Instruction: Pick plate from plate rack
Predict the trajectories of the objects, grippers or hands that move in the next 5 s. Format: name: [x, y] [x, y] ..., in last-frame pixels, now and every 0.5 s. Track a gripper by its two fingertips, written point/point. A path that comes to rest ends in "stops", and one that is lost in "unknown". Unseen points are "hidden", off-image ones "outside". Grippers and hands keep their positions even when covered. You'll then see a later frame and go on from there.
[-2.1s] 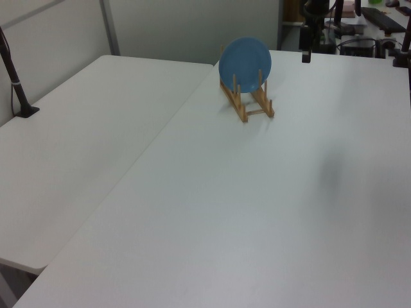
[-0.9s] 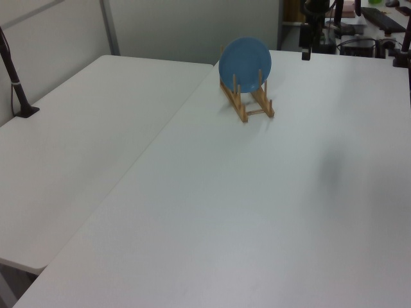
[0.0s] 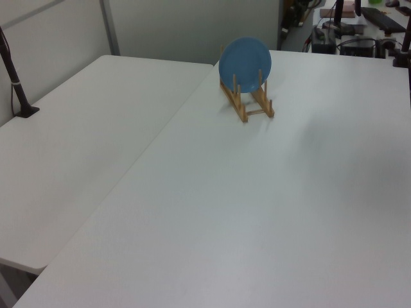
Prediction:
gripper: [293, 27]/[282, 38] [285, 23]/[274, 35] [266, 42]/[260, 51] [264, 41]/[261, 47] [265, 34]/[260, 41] stops

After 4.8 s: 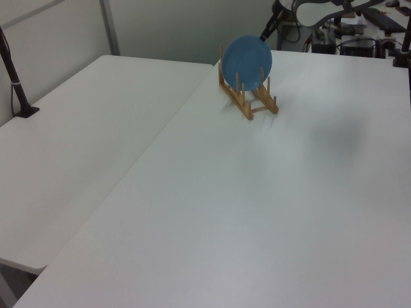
blue plate: [247, 63] [247, 63] [247, 63] [247, 63] [247, 63] [247, 63] [246, 62] [247, 57] [248, 48] [247, 38] [249, 60]
gripper: [267, 33]/[262, 40] [266, 36]/[262, 43] [265, 40]/[262, 45] [265, 46]/[262, 49] [264, 44]/[262, 48] [264, 43]/[262, 47] [263, 42]/[262, 44] [263, 38]/[263, 39] [265, 29]/[264, 30] [266, 19]/[265, 20] [267, 44]/[266, 45]

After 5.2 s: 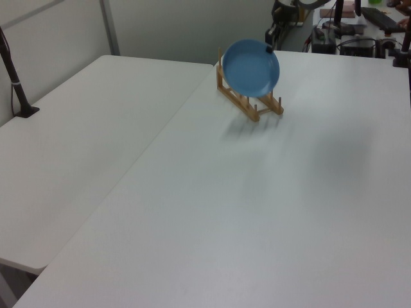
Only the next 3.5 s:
blue plate: [250, 68] [296, 100] [325, 117] [329, 129] [329, 137] stops
gripper: [271, 54]/[270, 54] [298, 82]/[298, 82] [312, 102]/[312, 102] [313, 111]/[314, 112] [312, 116]/[314, 116] [302, 89]/[309, 97] [306, 43]/[303, 57] [310, 32]/[301, 44]

